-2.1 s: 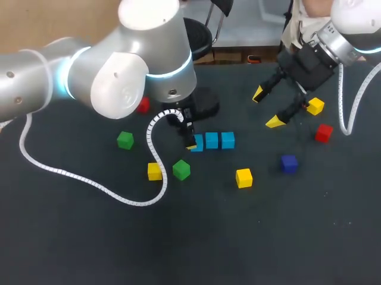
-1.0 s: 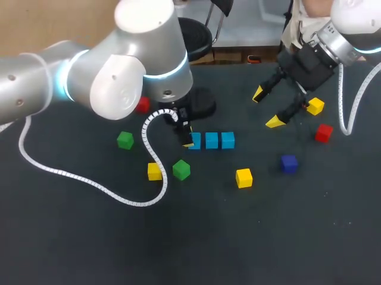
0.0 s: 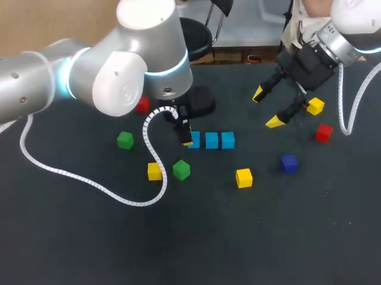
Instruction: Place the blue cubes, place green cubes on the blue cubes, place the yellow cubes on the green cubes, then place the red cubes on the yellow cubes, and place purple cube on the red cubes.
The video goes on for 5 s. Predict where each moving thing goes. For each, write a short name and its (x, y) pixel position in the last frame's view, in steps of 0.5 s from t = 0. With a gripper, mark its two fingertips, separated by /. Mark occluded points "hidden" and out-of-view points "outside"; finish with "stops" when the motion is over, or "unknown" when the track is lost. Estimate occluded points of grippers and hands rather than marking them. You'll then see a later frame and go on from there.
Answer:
robot's left gripper: (188, 133)/(188, 142) (188, 134)/(189, 143) (186, 128)/(188, 149) (180, 116)/(184, 142) (172, 114)/(177, 140) (171, 119)/(176, 148) (165, 125)/(169, 153) (162, 122)/(165, 150) (157, 110)/(159, 138) (160, 108)/(162, 136) (160, 108)/(162, 136)

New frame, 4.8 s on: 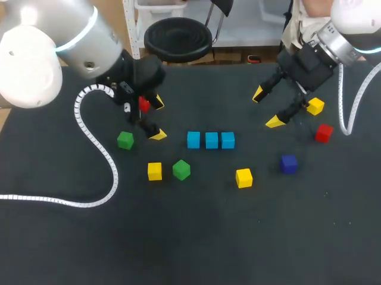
robot's left gripper: (160, 108)/(162, 136) (160, 108)/(162, 136) (160, 107)/(162, 135) (158, 105)/(160, 133) (151, 107)/(152, 133) (150, 108)/(152, 134) (121, 103)/(123, 129) (126, 106)/(126, 132) (113, 105)/(114, 132) (112, 116)/(104, 140) (119, 118)/(111, 141)

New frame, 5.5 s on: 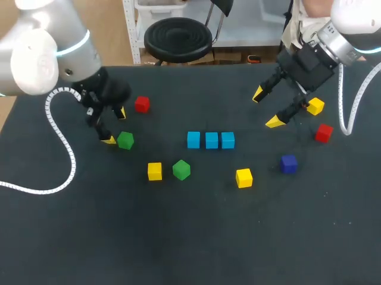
green cube: (125, 141) (125, 141) (125, 141) (125, 141) (125, 141) (126, 140) (126, 140) (126, 140) (126, 140) (127, 140) (130, 129)
robot's left gripper: (121, 119)/(112, 142) (121, 124)/(115, 138) (118, 126)/(111, 140) (122, 126)/(108, 148) (127, 125)/(114, 148) (122, 132)/(116, 142) (126, 126)/(112, 148) (128, 127)/(116, 146) (130, 128)/(117, 149) (126, 132)/(120, 142) (127, 125)/(123, 133)

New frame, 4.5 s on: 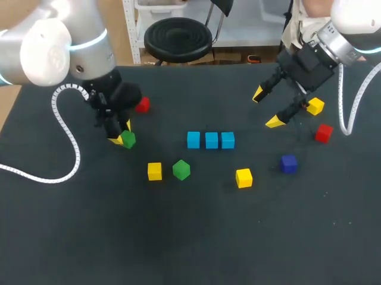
green cube: (127, 140) (130, 129) (137, 124) (142, 121) (144, 121) (153, 126) (163, 130) (174, 129) (177, 129) (177, 129) (193, 146)
robot's left gripper: (126, 132)/(120, 142) (127, 125)/(123, 133) (134, 116)/(135, 124) (136, 116)/(136, 125) (136, 116)/(136, 125) (145, 118)/(146, 126) (156, 125)/(158, 133) (169, 126)/(171, 134) stops

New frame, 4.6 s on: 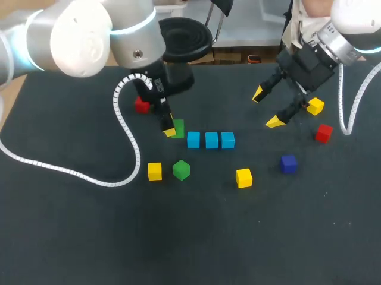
green cube: (177, 129) (198, 150) (218, 171) (235, 188) stops
robot's left gripper: (169, 126)/(171, 133) (174, 125)/(175, 138) (182, 118)/(182, 130) (164, 126)/(164, 157) (165, 126)/(165, 157) (169, 131)/(176, 161) (172, 143)/(182, 173) (175, 144)/(183, 174) (189, 159)/(197, 192) (179, 159)/(197, 189) (175, 164)/(193, 190)

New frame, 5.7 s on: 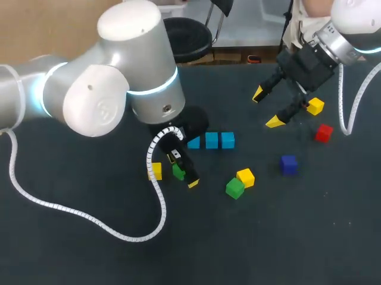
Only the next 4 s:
green cube: (182, 170) (182, 170) (182, 170) (182, 171) (182, 172) (190, 170) (197, 159) (202, 147) (207, 135)
robot's left gripper: (175, 161)/(191, 184) (171, 159)/(188, 182) (174, 161)/(192, 183) (173, 163)/(189, 182) (174, 166)/(186, 181) (184, 165)/(188, 174) (194, 156)/(196, 166) (197, 155)/(198, 165) (201, 137)/(203, 147)

